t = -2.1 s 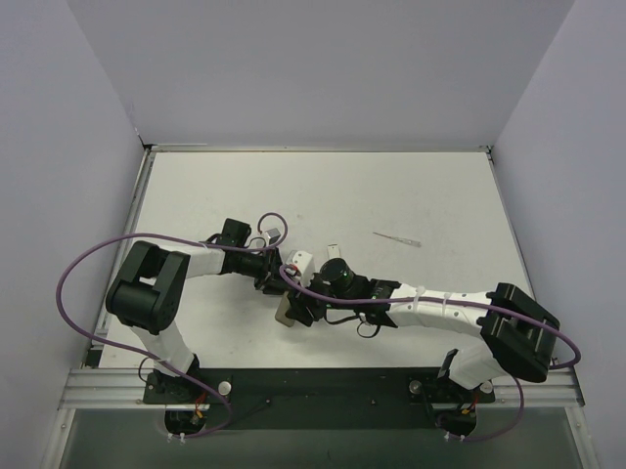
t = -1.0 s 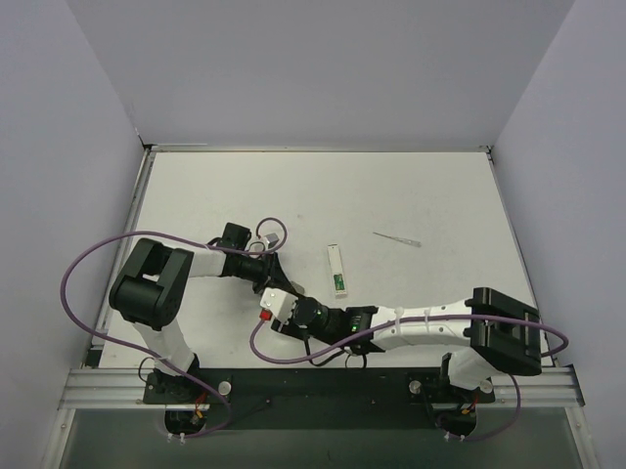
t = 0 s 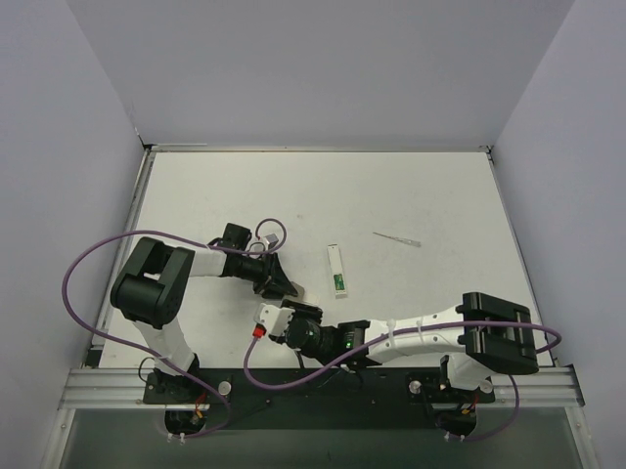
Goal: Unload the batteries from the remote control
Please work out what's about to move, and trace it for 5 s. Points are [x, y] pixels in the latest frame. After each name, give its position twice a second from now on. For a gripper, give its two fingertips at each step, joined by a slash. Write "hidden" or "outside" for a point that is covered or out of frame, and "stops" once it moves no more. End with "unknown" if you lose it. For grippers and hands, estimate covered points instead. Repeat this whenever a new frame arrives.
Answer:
robot's left gripper: [294, 297]/[297, 294] [295, 295]/[298, 291] [294, 298]/[297, 294] [294, 298]/[297, 295] [294, 298]/[297, 295] [294, 298]/[297, 295] [292, 299]/[295, 295] [291, 299]/[295, 295] [290, 298]/[294, 295] [288, 295]/[291, 292] [280, 290]/[285, 287]
robot's right gripper: [289, 316]/[295, 303] [297, 312]/[303, 300] [308, 302]/[317, 289] [297, 317]/[308, 296] [290, 320]/[300, 300] [290, 316]/[298, 301] [291, 310]/[299, 297] [287, 319]/[295, 302] [287, 315]/[293, 301] [295, 310]/[303, 299] [317, 306]/[326, 296]

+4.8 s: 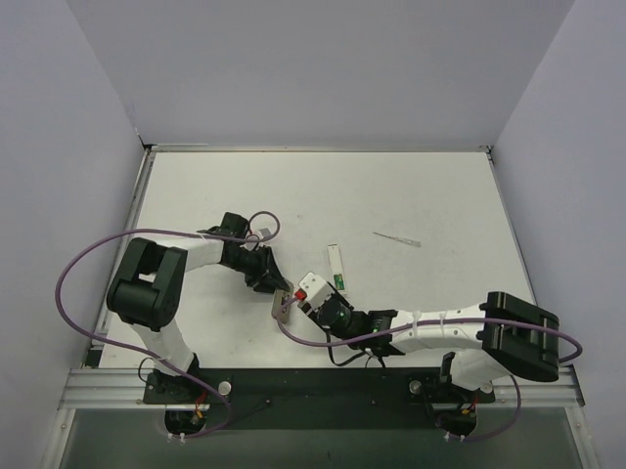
grey remote control: [282, 302] [281, 287] [299, 253] [307, 251] [308, 253] [304, 252] stops
robot's left gripper: [284, 292]/[288, 289] [281, 277]/[285, 275] [300, 240]/[303, 237] [307, 240]/[310, 237] [307, 244]/[315, 237] [285, 240]/[304, 231] [268, 244]/[289, 240] [269, 251]/[289, 247] stops
robot's right gripper: [316, 308]/[325, 298] [322, 298]/[334, 289] [328, 296]/[357, 282] [340, 296]/[372, 284] [339, 296]/[372, 284] [356, 256]/[392, 253] [410, 222]/[440, 227] [403, 233]/[424, 232] [402, 242]/[418, 240] stops

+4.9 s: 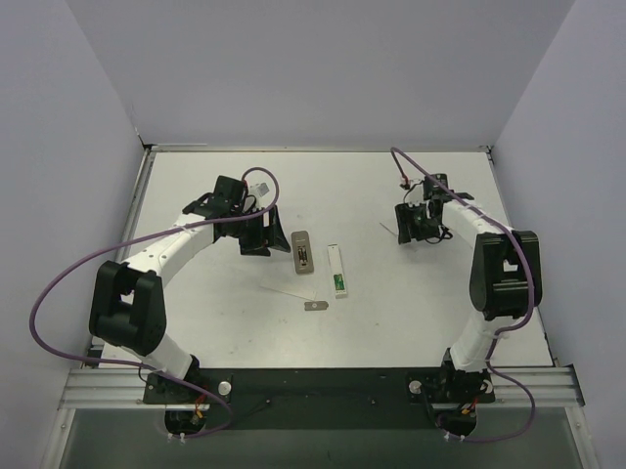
thin clear-handled screwdriver: [398, 236] [398, 235] [390, 229] [340, 224] [313, 244] [310, 242] [308, 241] [305, 240] [301, 240] stops
robot's left gripper: [270, 254]/[290, 249] [271, 253]/[290, 249] [275, 252]/[293, 248] [299, 230]/[310, 227] [318, 237]/[326, 236] [318, 240]/[324, 238] [314, 236]/[314, 235] [308, 230]/[308, 230] [298, 226]/[298, 226] [298, 232]/[298, 232] [295, 232]/[295, 232]
robot's right gripper: [401, 242]/[416, 239] [408, 246]/[412, 245] [394, 242]/[397, 241] [345, 242]/[347, 241] [317, 263]/[319, 262] [316, 260]/[317, 260] [317, 260]/[318, 260] [318, 260]/[329, 244] [319, 258]/[330, 239] [303, 254]/[310, 240] [300, 248]/[304, 241]

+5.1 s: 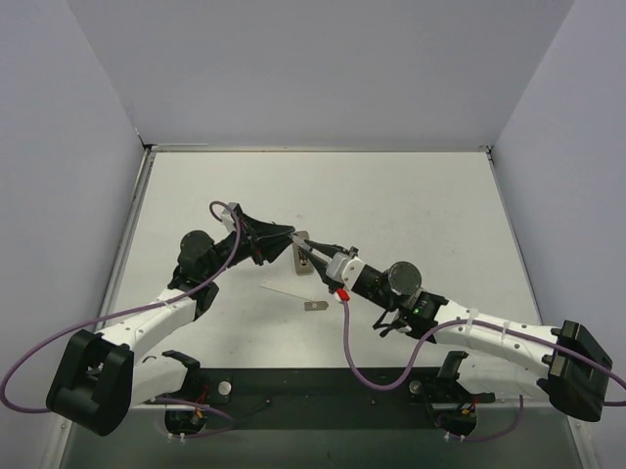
thin clear-handled screwdriver: [297, 242] [326, 252] [356, 261] [367, 273] [365, 273] [358, 276] [350, 280] [352, 280] [357, 279] stops
green battery: hidden hidden [336, 282] [336, 282] [336, 282] [330, 281] [321, 273] [313, 276] stops
green battery: hidden hidden [341, 281] [341, 281] [341, 281] [334, 281] [326, 281] [327, 281] stops
robot's left gripper: [297, 236]/[294, 228] [286, 245]/[291, 230] [300, 245]/[313, 234] [314, 253]/[328, 245] [316, 257]/[330, 248] [320, 262]/[333, 256] [323, 266]/[332, 262] stops
robot's right gripper: [301, 246]/[304, 239] [353, 232]/[357, 226] [363, 259]/[365, 253] [358, 274]/[358, 268] [354, 274]/[355, 268] [347, 279]/[347, 273] [342, 283]/[343, 277] [346, 283]/[347, 277] [348, 281]/[349, 275] [354, 276]/[354, 270] [351, 281]/[351, 275]

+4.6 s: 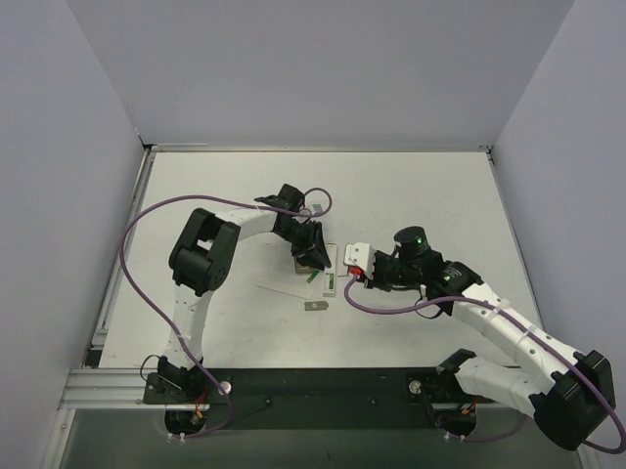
thin clear-handled screwdriver: [361, 275] [356, 276] [353, 277] hidden hidden [355, 278] [354, 278] [351, 282] [345, 287] stops
green battery: [332, 281] [332, 281] [332, 281] [331, 281] [331, 281] [330, 281] [326, 281] [323, 280] stops
robot's right gripper: [354, 277]/[355, 270] [349, 281]/[349, 275] [346, 281]/[347, 274] [340, 279]/[340, 273] [339, 278]/[339, 272] [349, 278]/[350, 272] [355, 281]/[357, 276] [350, 285]/[352, 280] [346, 293]/[349, 288] stops

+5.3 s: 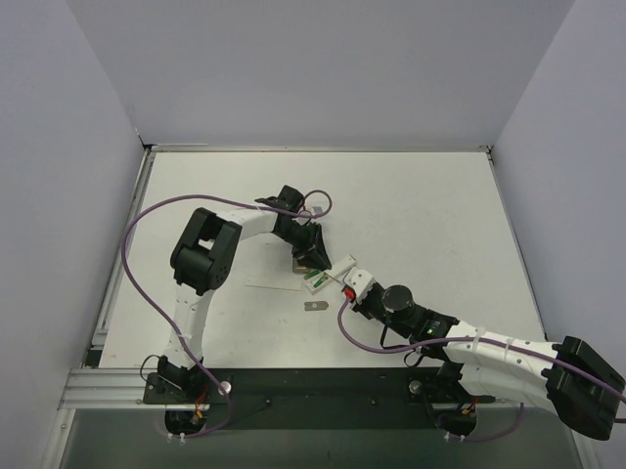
thin clear-handled screwdriver: [343, 284] [345, 286] [347, 288] [361, 286] [366, 287] [367, 288] [367, 288] [367, 289] [364, 290] [356, 292] [371, 280]
green battery: [321, 281] [324, 284] [328, 287] [332, 288] [332, 288] [330, 287] [327, 287] [323, 286] stops
robot's left gripper: [326, 270]/[331, 267] [325, 271]/[330, 268] [321, 270]/[334, 268] [318, 261]/[335, 264] [321, 261]/[339, 265] [323, 263]/[339, 266] [322, 261]/[340, 265] [323, 256]/[340, 262] [329, 261]/[335, 262] [334, 270]/[334, 270] [338, 247]/[352, 252]
robot's right gripper: [346, 290]/[350, 285] [345, 290]/[349, 285] [350, 296]/[353, 291] [363, 290]/[367, 285] [370, 294]/[374, 289] [370, 295]/[374, 290] [370, 295]/[374, 290] [370, 296]/[374, 291] [368, 297]/[371, 292] [356, 301]/[359, 296] [370, 288]/[374, 283]

